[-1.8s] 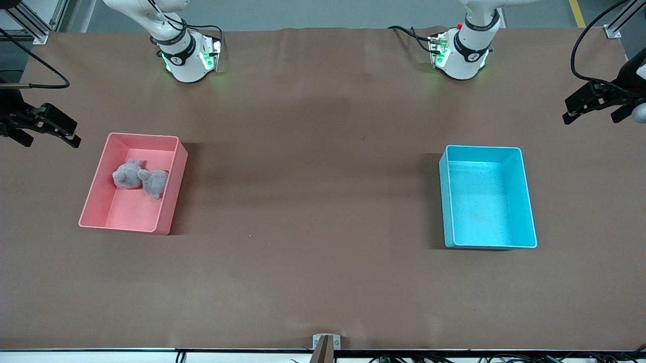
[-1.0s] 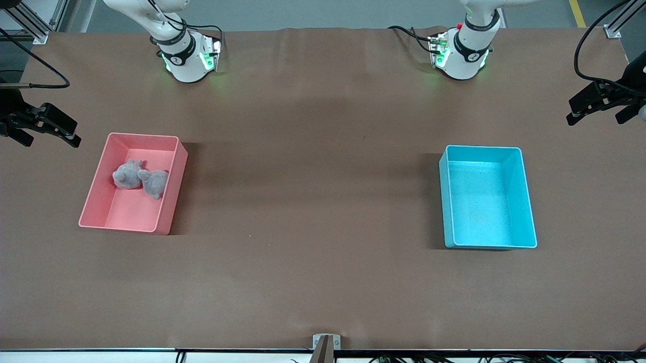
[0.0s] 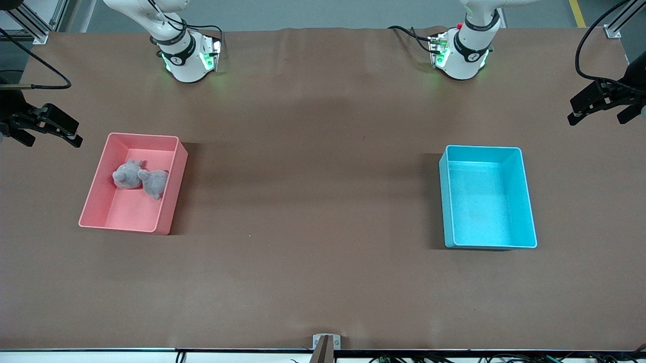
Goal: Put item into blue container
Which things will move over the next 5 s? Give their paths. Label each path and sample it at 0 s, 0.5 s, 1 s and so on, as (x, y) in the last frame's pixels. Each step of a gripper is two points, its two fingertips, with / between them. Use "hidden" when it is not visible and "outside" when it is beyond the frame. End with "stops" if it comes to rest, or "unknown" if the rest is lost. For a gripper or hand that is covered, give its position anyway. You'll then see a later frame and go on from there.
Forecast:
robot's right gripper: (35, 143)/(78, 143) (35, 142)/(78, 143) (35, 142)/(78, 143) (35, 143)/(79, 143) (35, 143)/(79, 143) (35, 143)/(78, 144) (39, 145)/(81, 146) (59, 152)/(97, 154) (95, 176)/(125, 176) (126, 179)/(152, 179) (134, 177)/(159, 177)

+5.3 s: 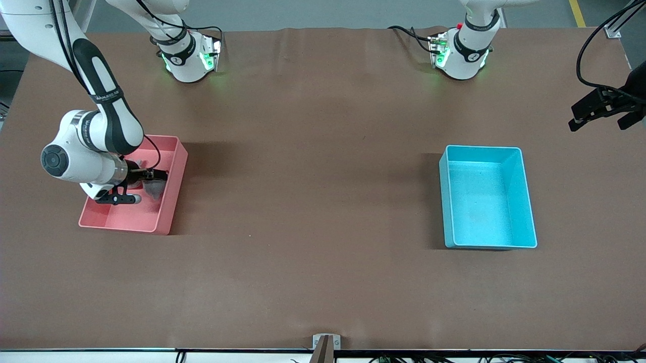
darker gray plush toy: (153, 185) (153, 186) (148, 182) (168, 172) (238, 158) (324, 158) (355, 164) (352, 167) stops
robot's left gripper: (572, 128)/(618, 126) (569, 132)/(614, 130) (566, 133)/(611, 131) (566, 133)/(610, 132) (564, 133)/(609, 132) (559, 137)/(604, 136) (540, 141)/(581, 142) (487, 145)/(524, 148) (426, 149)/(458, 149) (394, 154)/(422, 152) (347, 160)/(373, 153)
robot's right gripper: (140, 177)/(164, 177) (146, 182)/(167, 180) (151, 179)/(158, 178) (121, 166)/(127, 165) (214, 150)/(222, 151) (323, 148)/(329, 150) (351, 156)/(357, 157) (346, 159)/(355, 161) (334, 153)/(360, 159) (268, 143)/(300, 149) (146, 152)/(180, 151)

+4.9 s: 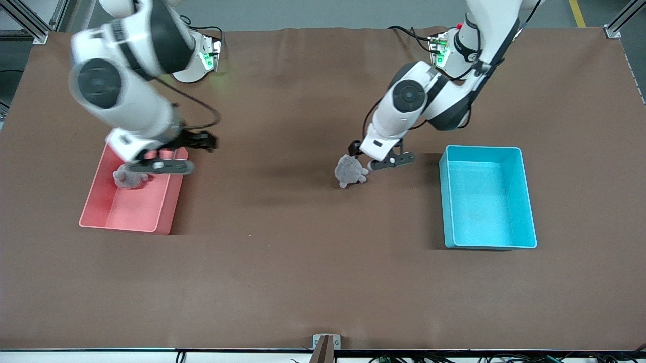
darker gray plush toy: (350, 170) (350, 170) (350, 170) (357, 174) (387, 186) (420, 190) (452, 194) (479, 198) (476, 203) stops
light gray plush toy: (128, 174) (128, 174) (128, 174) (128, 174) (128, 175) (130, 175) (131, 175) (131, 173) (145, 160) (267, 146) (346, 151)
robot's left gripper: (357, 156)/(384, 150) (338, 172)/(363, 163) (337, 171)/(355, 162) (344, 168)/(351, 165) (380, 183)/(384, 181) (458, 203)/(463, 202) (494, 202)/(499, 201) (483, 207)/(507, 201) (505, 211)/(538, 204) (518, 216)/(552, 210) (519, 222)/(552, 215)
robot's right gripper: (177, 148)/(212, 148) (103, 166)/(135, 165) (98, 172)/(128, 172) (98, 177)/(126, 175) (105, 177)/(132, 175) (114, 175)/(137, 173) (125, 175)/(132, 174) (124, 177)/(127, 176) (131, 161)/(134, 161) (269, 139)/(272, 139) (346, 147)/(348, 147)

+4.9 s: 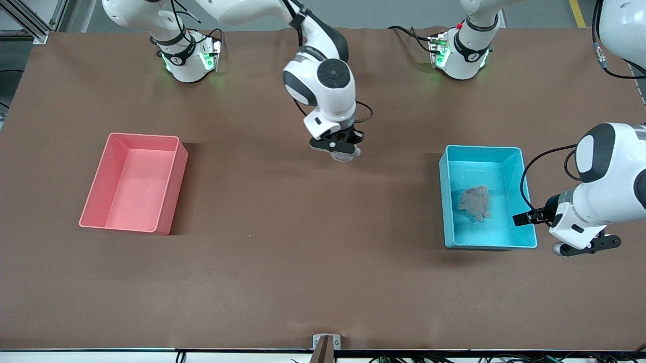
light gray plush toy: (345, 150) (350, 154) (355, 158) (356, 158) (356, 158) (356, 159) hidden hidden (474, 193) (489, 185) (496, 200)
robot's left gripper: (518, 222)/(551, 215) (510, 217)/(545, 212) (462, 207)/(494, 203) (392, 184)/(420, 174) (352, 172)/(374, 157) (343, 168)/(361, 151) (349, 161)/(355, 155) (377, 181)/(385, 176) (446, 196)/(456, 192) (496, 188)/(506, 186) (494, 193)/(512, 188)
robot's right gripper: (341, 145)/(344, 146) (352, 154)/(356, 155) (338, 149)/(360, 153) (272, 108)/(305, 116) (146, 99)/(184, 101) (67, 125)/(106, 123) (36, 143)/(80, 142) (31, 144)/(76, 143) stops

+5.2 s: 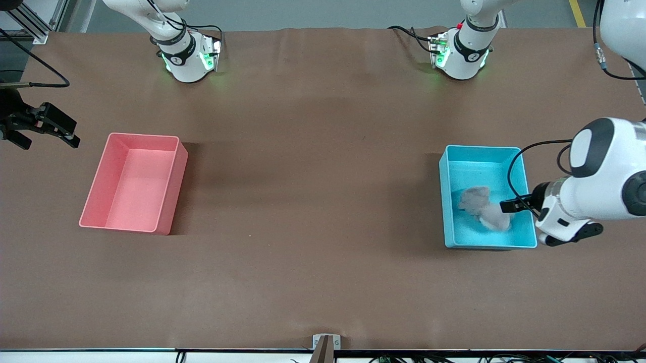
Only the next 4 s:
robot's left gripper: (504, 204)/(533, 196) (504, 207)/(537, 199) (527, 203)/(567, 200) (553, 183)/(601, 183) (558, 151)/(606, 154) (550, 110)/(598, 110) (547, 116)/(594, 116) (550, 122)/(597, 122) (553, 122)/(601, 122)

